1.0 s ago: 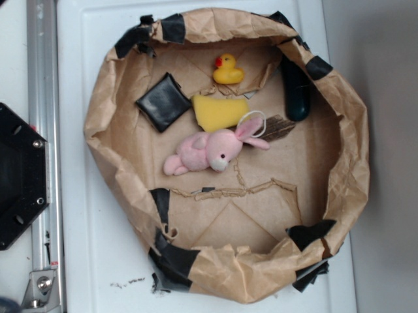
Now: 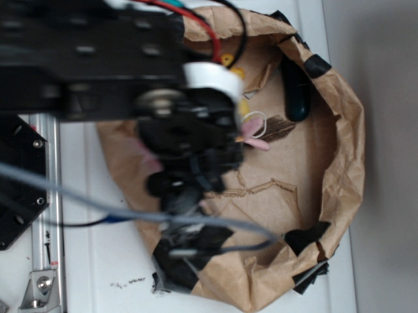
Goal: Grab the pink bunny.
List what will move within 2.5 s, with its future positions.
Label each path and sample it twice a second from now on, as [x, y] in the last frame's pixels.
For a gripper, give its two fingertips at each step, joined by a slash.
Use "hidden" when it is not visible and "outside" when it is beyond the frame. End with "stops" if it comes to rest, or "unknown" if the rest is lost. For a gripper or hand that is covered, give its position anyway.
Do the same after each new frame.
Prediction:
pink plush bunny: [213, 149] hidden [213, 150] [228, 147] [252, 142] [272, 138]
black robot gripper: [196, 176]/[209, 127] [216, 155]/[227, 111] [209, 140]/[217, 91] [225, 139]/[231, 94] [253, 147]/[260, 109] [274, 153]/[282, 121]

